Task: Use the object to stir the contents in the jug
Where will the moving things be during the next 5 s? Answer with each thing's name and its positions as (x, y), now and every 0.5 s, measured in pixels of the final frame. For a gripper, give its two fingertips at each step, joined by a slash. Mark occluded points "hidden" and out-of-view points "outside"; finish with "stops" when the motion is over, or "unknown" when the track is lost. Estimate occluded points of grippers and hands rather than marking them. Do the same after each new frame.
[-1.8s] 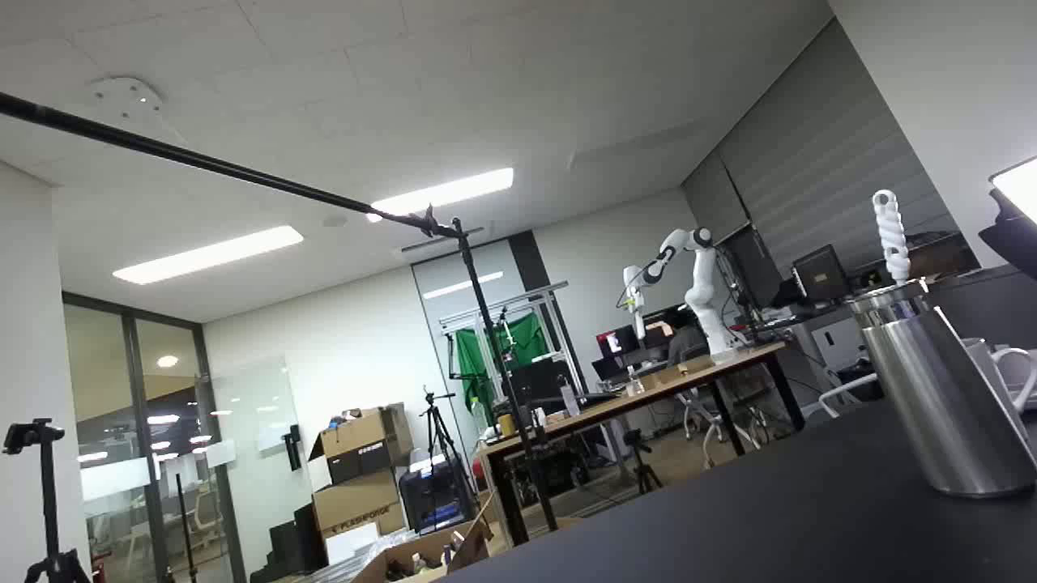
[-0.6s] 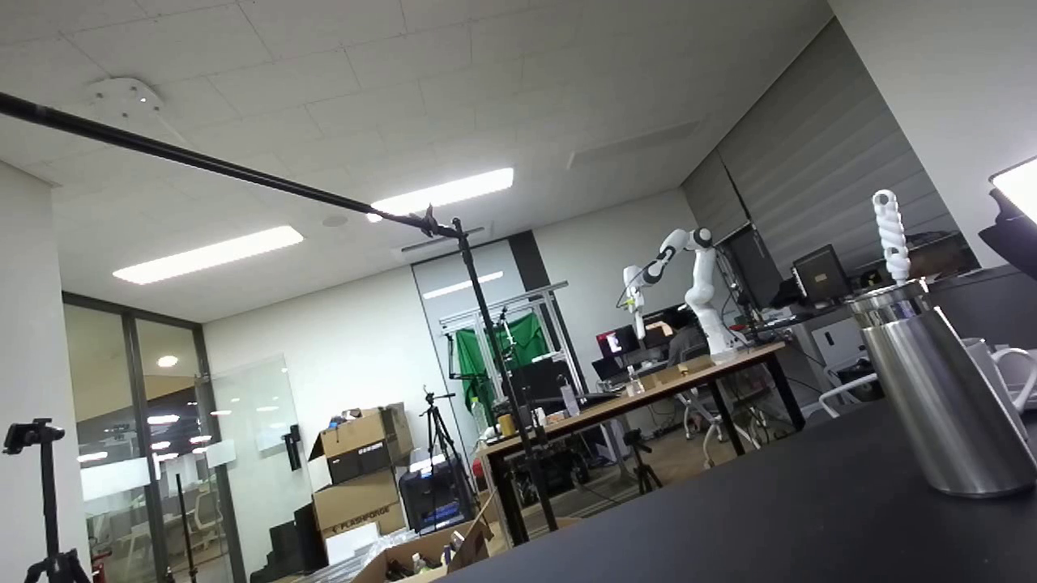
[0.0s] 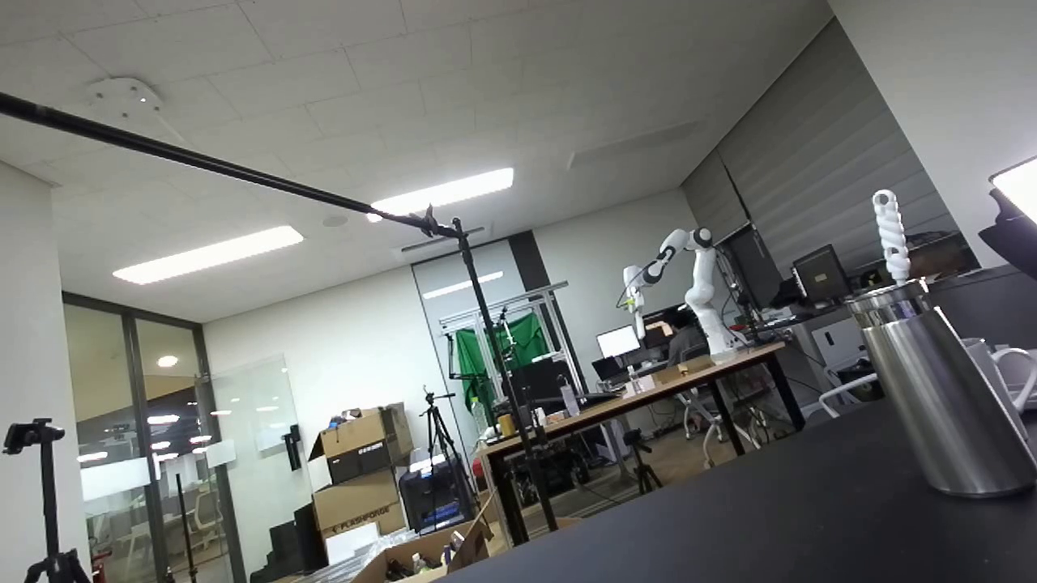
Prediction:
gripper: outside (856, 27)/(800, 38) (861, 81)/(816, 92) (880, 125)/(835, 139) (913, 141)/(865, 156) (913, 142)/(866, 157) (907, 145)/(861, 162) (913, 170)/(866, 189) (916, 198)/(874, 218) (908, 232)/(888, 241) (914, 230)/(906, 234)

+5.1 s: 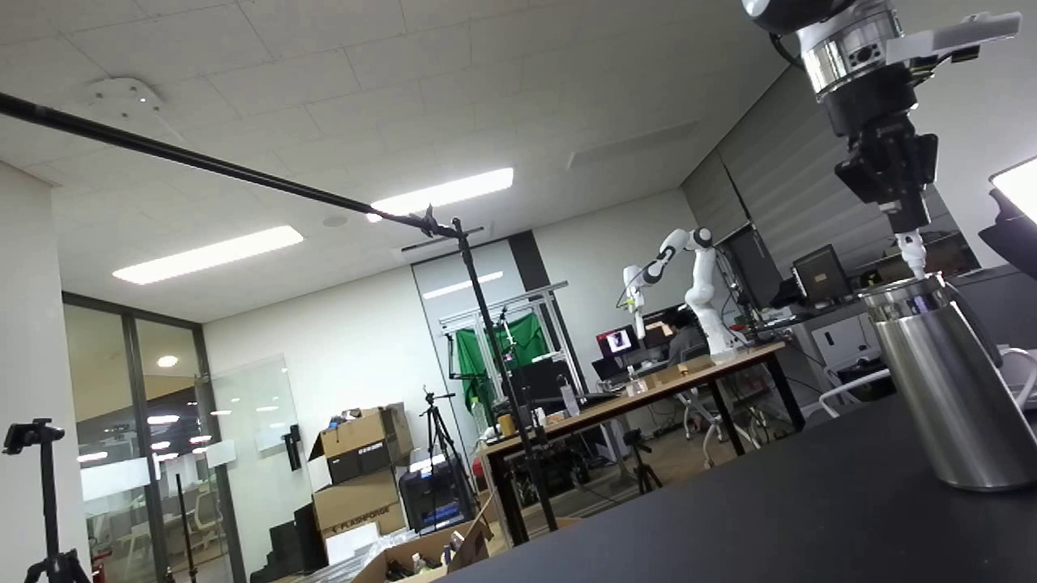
white twisted stirrer: (924, 306) (917, 287) (899, 270) (898, 270) (920, 287) (931, 300) (906, 310) (868, 302) (858, 297) (872, 304) (877, 313)
stainless steel jug: (954, 385) (953, 385) (953, 385) (953, 385) (968, 380) (975, 377) (959, 382) (929, 389) (914, 392) stops
gripper: (915, 227)/(907, 230) (901, 187)/(894, 190) (863, 151)/(856, 153) (850, 138)/(843, 141) (894, 185)/(888, 187) (915, 209)/(909, 212) (879, 221)/(873, 224) (827, 205)/(822, 208) (814, 178)/(808, 181) (852, 207)/(846, 210) (875, 234)/(868, 237)

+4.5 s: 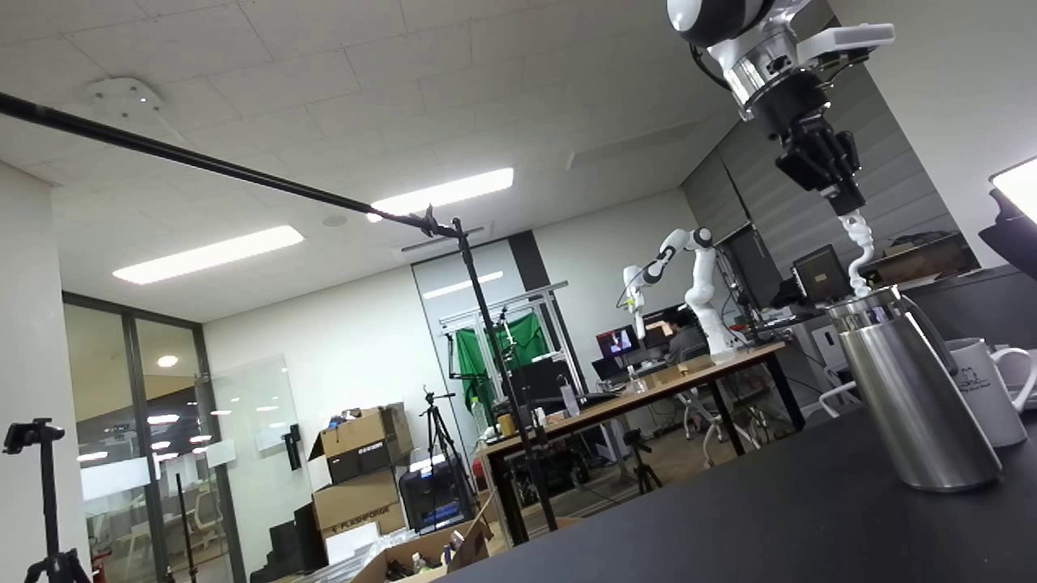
white twisted stirrer: (873, 304) (877, 314) (880, 323) (876, 319) (870, 314) (874, 330) (870, 325) (862, 298) (867, 295) (881, 318) (879, 315)
gripper: (854, 209)/(848, 212) (876, 236)/(869, 239) (871, 246)/(863, 248) (845, 217)/(838, 219) (843, 219)/(836, 221) (856, 256)/(849, 258) (844, 250)/(838, 252) (818, 188)/(811, 190) (825, 186)/(818, 188) (866, 241)/(860, 243) (867, 243)/(861, 246)

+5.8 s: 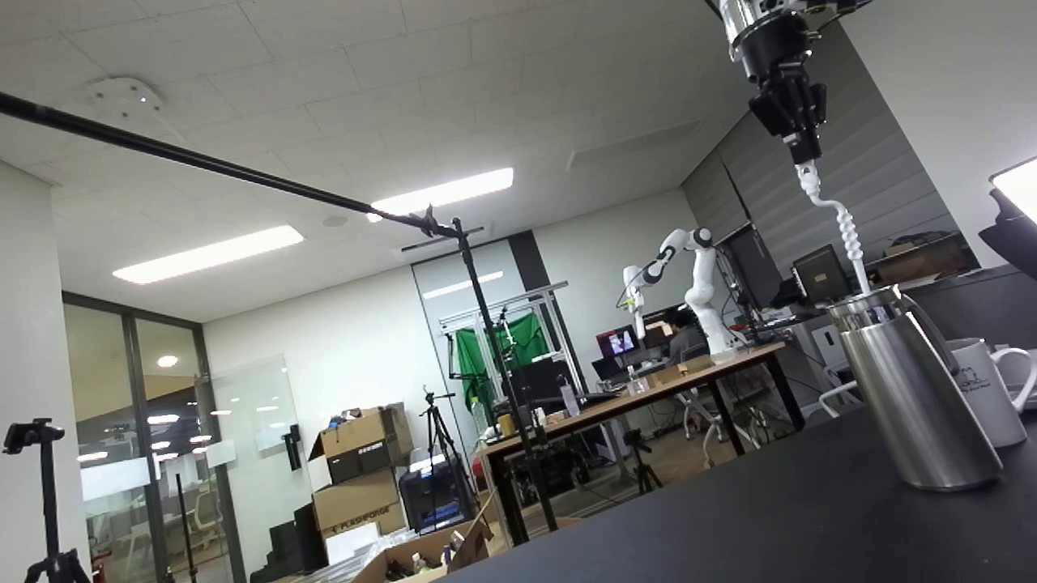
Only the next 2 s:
white twisted stirrer: (857, 272) (874, 299) (886, 329) (884, 325) (881, 321)
gripper: (811, 160)/(805, 161) (845, 204)/(838, 205) (872, 248)/(866, 250) (862, 235)/(856, 237) (852, 177)/(830, 182)

